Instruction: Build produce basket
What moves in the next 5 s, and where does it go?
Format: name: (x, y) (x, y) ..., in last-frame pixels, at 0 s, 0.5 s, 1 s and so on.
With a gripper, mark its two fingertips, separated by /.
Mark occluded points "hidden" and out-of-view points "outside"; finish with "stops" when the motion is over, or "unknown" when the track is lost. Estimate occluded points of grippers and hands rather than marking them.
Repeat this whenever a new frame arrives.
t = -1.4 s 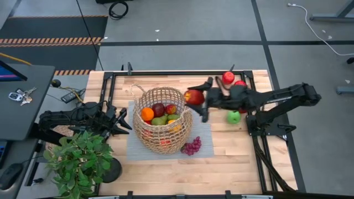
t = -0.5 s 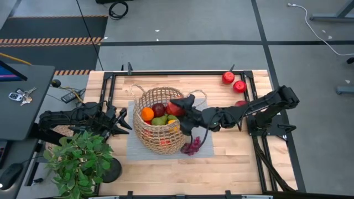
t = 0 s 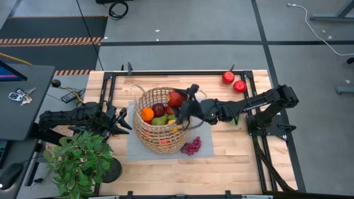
red-yellow mango: (176, 99) (171, 99) (165, 100) (162, 103) (162, 109) (163, 116) (163, 120) stops
orange: (147, 114) (147, 114) (147, 114) (147, 114) (147, 114) (148, 117) (149, 121) stops
robot's right gripper: (167, 103)/(173, 89) (160, 97)/(164, 89) (160, 98)/(164, 89) (148, 102)/(153, 89) (157, 115)/(156, 103) (157, 107)/(158, 93) (172, 89)/(179, 73) (199, 70)/(210, 62) (211, 71)/(222, 66) (223, 75)/(234, 71) (221, 80)/(232, 76)

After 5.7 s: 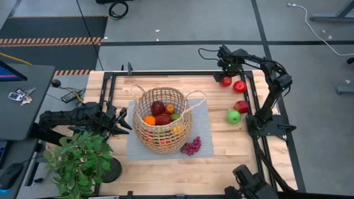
bright red apple: (226, 81) (206, 72) (191, 70) (182, 77) (171, 84) (166, 83) (164, 82) (164, 81) (161, 88) (161, 90) (159, 95)
robot's right gripper: (219, 82)/(229, 78) (201, 73)/(208, 68) (186, 76)/(190, 62) (181, 86)/(184, 69) (170, 95)/(171, 79) (166, 89)/(165, 80) (163, 89)/(166, 75) (162, 85)/(169, 73) (160, 91)/(164, 83) (160, 96)/(164, 83) (162, 100)/(165, 86)

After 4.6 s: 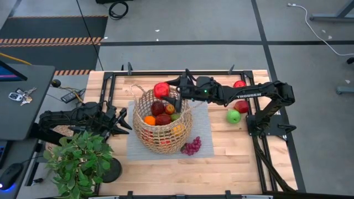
bright red apple: (161, 91) (158, 96) (155, 100) (153, 104) (150, 108) (147, 109) stops
green apple: (233, 117) (233, 117) (233, 117) (233, 117) (233, 117) (233, 117) hidden hidden hidden (230, 120) (227, 123)
robot's right gripper: (161, 97)/(164, 83) (162, 101)/(166, 87) (154, 105)/(158, 93) (151, 112)/(153, 99) (150, 109)/(153, 95) (165, 105)/(168, 89) (191, 117)/(196, 101) (214, 124)/(224, 112) (226, 118)/(238, 110) (225, 119)/(237, 113) (221, 125)/(232, 119)

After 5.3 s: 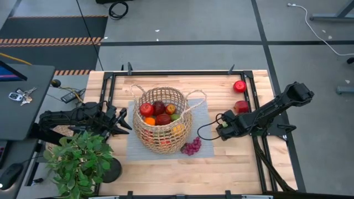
green apple: (226, 123) (225, 124) (214, 124) (202, 116) (199, 105) (199, 95) (198, 85) (197, 82) (195, 78) (191, 76) (190, 79)
robot's right gripper: (221, 126)/(232, 120) (220, 126)/(231, 121) (206, 126)/(215, 118) (189, 124)/(191, 109) (188, 108)/(193, 92) (190, 94)/(195, 82) (186, 92)/(191, 80) (187, 81)/(195, 69) (186, 72)/(192, 64) (184, 71)/(189, 64) (183, 74)/(187, 66)

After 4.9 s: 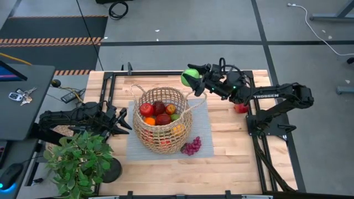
green apple: (190, 77) (188, 85) (174, 91) (164, 96) (162, 101) (163, 105) (168, 108) (172, 111) (175, 113) stops
robot's right gripper: (183, 74)/(187, 65) (180, 82)/(183, 72) (170, 91)/(173, 80) (152, 98)/(157, 86) (151, 110)/(153, 98) (153, 113)/(154, 100) (152, 100)/(156, 85) (174, 83)/(180, 70) (201, 81)/(210, 71) (206, 80)/(214, 71) (202, 84)/(209, 75)

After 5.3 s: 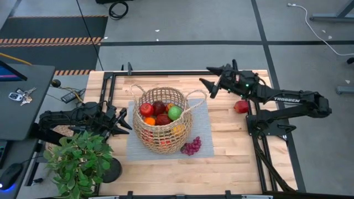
bright red apple: hidden hidden hidden hidden hidden (234, 84) (225, 80) (220, 78) (219, 78) (217, 80) (216, 81)
robot's right gripper: (200, 78)/(206, 68) (201, 84)/(209, 75) (217, 85)/(228, 79) (227, 86)/(239, 83) (231, 84)/(243, 81) (230, 87)/(242, 85) (218, 91)/(228, 87) (216, 74)/(227, 71) (212, 74)/(223, 71) (209, 80)/(219, 77) (209, 80)/(218, 77)

